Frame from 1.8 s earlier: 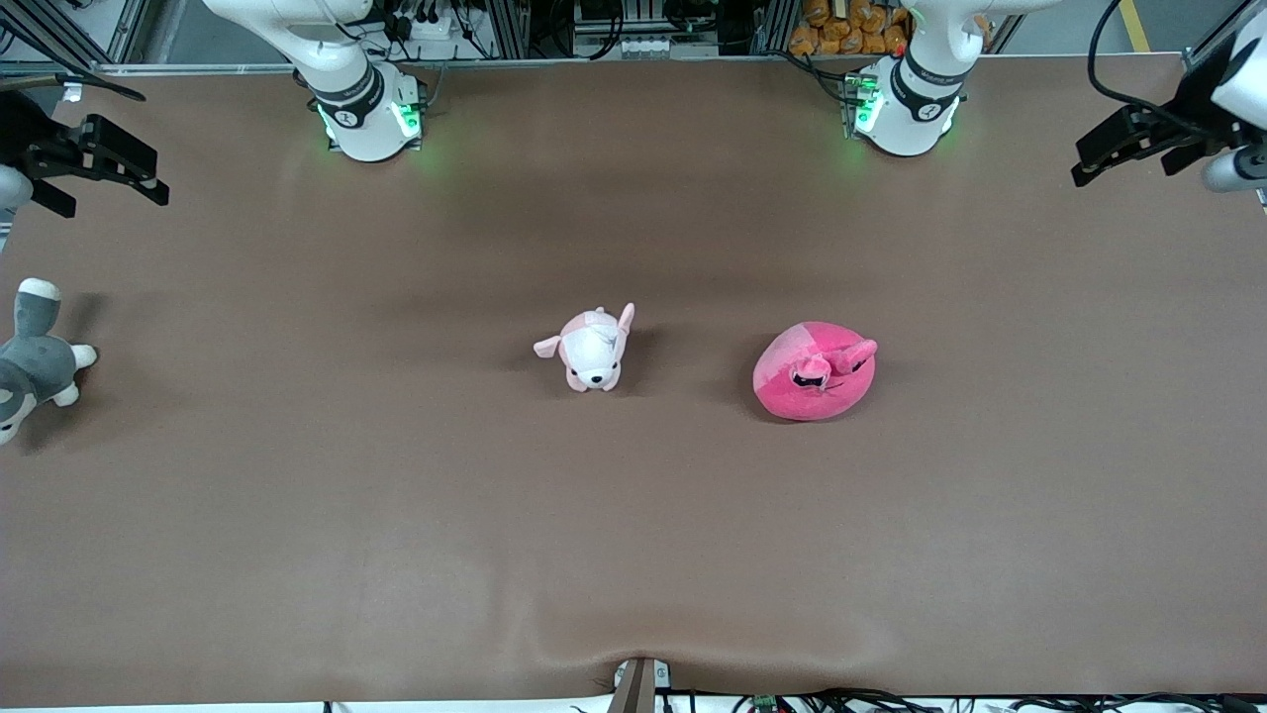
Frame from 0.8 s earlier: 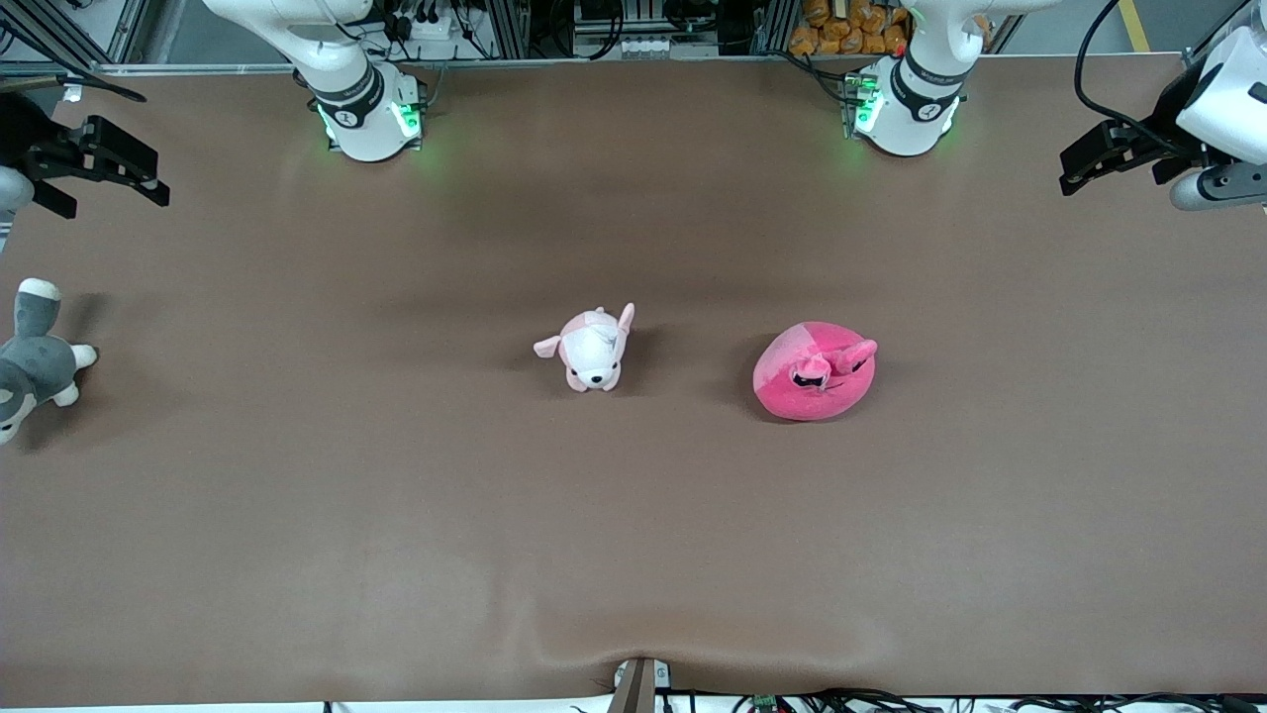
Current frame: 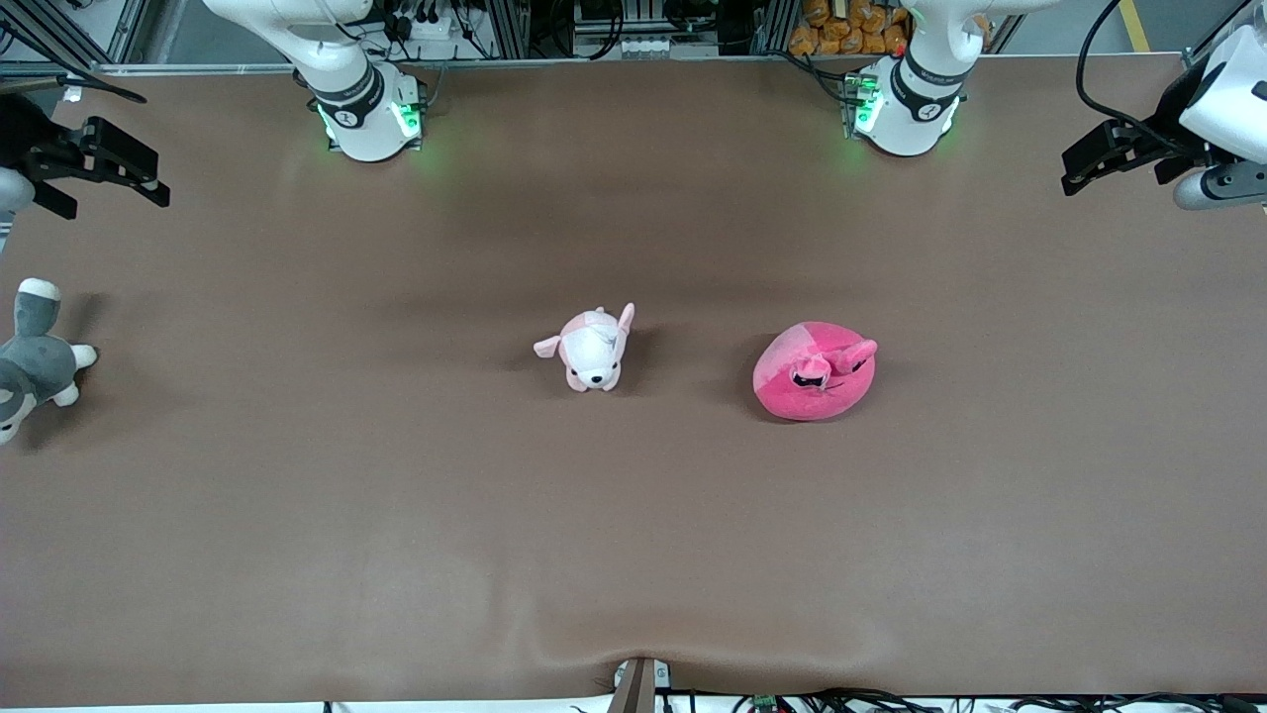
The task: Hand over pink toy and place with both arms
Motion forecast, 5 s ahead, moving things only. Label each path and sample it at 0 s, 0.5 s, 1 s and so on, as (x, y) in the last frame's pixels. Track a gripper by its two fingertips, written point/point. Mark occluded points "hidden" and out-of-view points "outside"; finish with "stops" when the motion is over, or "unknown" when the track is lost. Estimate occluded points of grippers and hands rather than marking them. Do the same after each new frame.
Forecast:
robot's left gripper: (1072, 191)/(1159, 177) (1072, 191)/(1159, 178) (1072, 191)/(1159, 178) (1073, 191)/(1160, 178) (1073, 199)/(1157, 181) (1059, 222)/(1133, 190) (1023, 279)/(1070, 227) (963, 335)/(974, 267) (924, 365)/(916, 301) (894, 374)/(880, 315) (873, 379)/(859, 322)
robot's right gripper: (78, 211)/(164, 199) (78, 211)/(164, 199) (78, 211)/(164, 199) (78, 211)/(164, 199) (78, 211)/(164, 199) (78, 211)/(164, 199) (77, 211)/(163, 200) (75, 214)/(161, 203) (77, 240)/(158, 232) (66, 271)/(146, 268) (137, 265)/(197, 286)

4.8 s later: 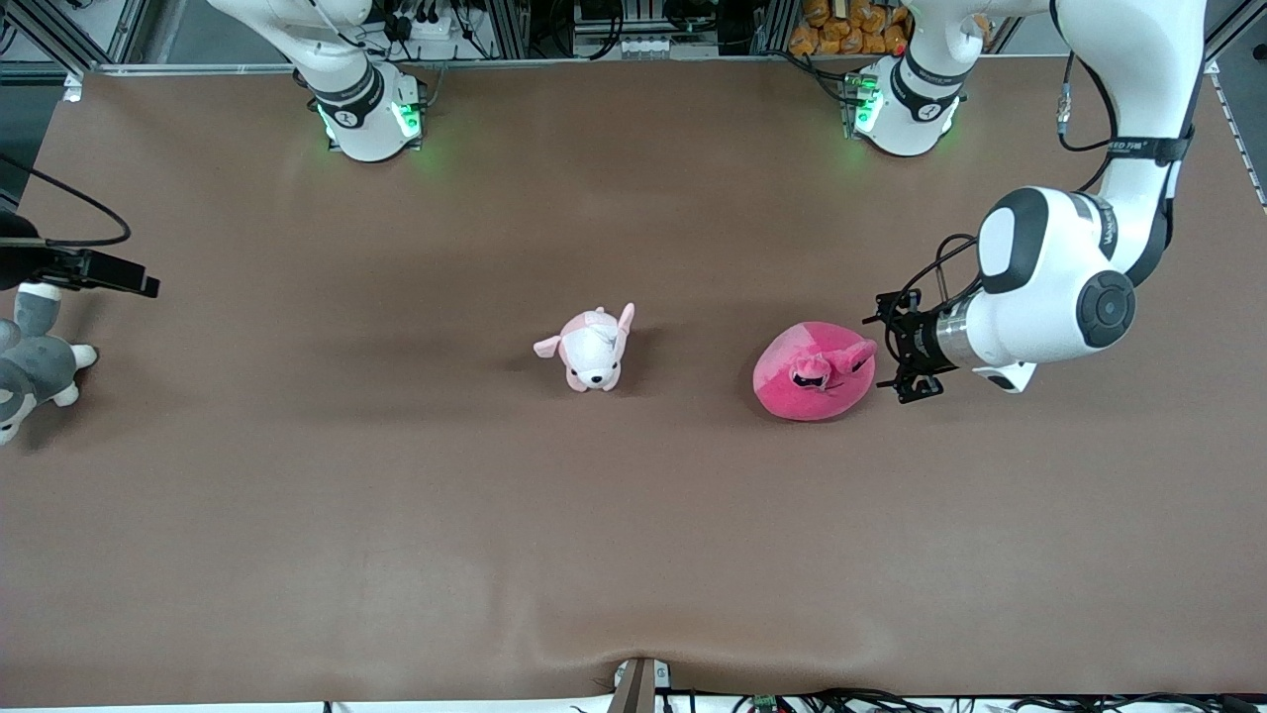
bright pink plush toy: (814, 370) (814, 370) (812, 362) (811, 354) (802, 345) (753, 334) (704, 323) (663, 317) (594, 337) (424, 357) (295, 364)
robot's left gripper: (881, 374)/(868, 316) (863, 380)/(848, 325) (852, 366)/(848, 350) (867, 352)/(865, 343) (811, 299)/(810, 291) (711, 260)/(711, 251) (673, 272)/(671, 264) (671, 280)/(670, 272) (667, 285)/(664, 267) (748, 315)/(738, 246) (896, 327)/(917, 259)
robot's right gripper: (85, 281)/(155, 288) (236, 250)/(287, 288) (407, 243)/(426, 311) (497, 254)/(500, 326) (532, 256)/(526, 329) (590, 265)/(576, 335) (626, 243)/(609, 312) (633, 291)/(627, 311) (589, 299)/(586, 310) (406, 339)/(401, 351) (212, 358)/(211, 369)

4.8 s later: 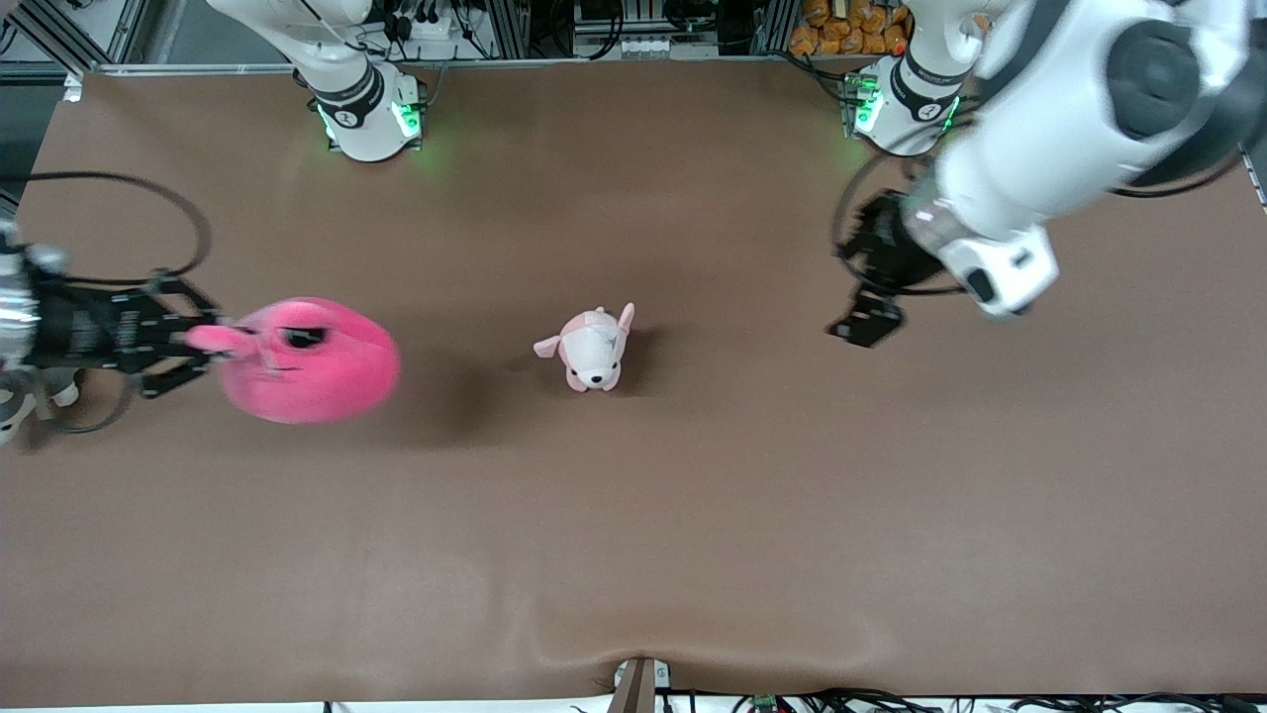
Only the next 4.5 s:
bright pink plush toy: (301, 360) (288, 370) (274, 377) (271, 385) stops
robot's left gripper: (839, 326)/(846, 254) (952, 306)/(998, 251) (1034, 276)/(1101, 241) (1040, 245)/(1117, 222) (1057, 208)/(1137, 188) (1043, 181)/(1124, 162) (1042, 167)/(1127, 151) (1078, 175)/(1167, 166) (1071, 181)/(1159, 175) (1077, 187)/(1166, 181)
robot's right gripper: (253, 336)/(251, 348) (228, 378)/(228, 389) (229, 365)/(230, 374) (204, 332)/(219, 381) (149, 295)/(176, 354) (77, 203)/(131, 238) (125, 171)/(211, 175) (105, 187)/(191, 184) (67, 190)/(154, 188) (68, 191)/(155, 189)

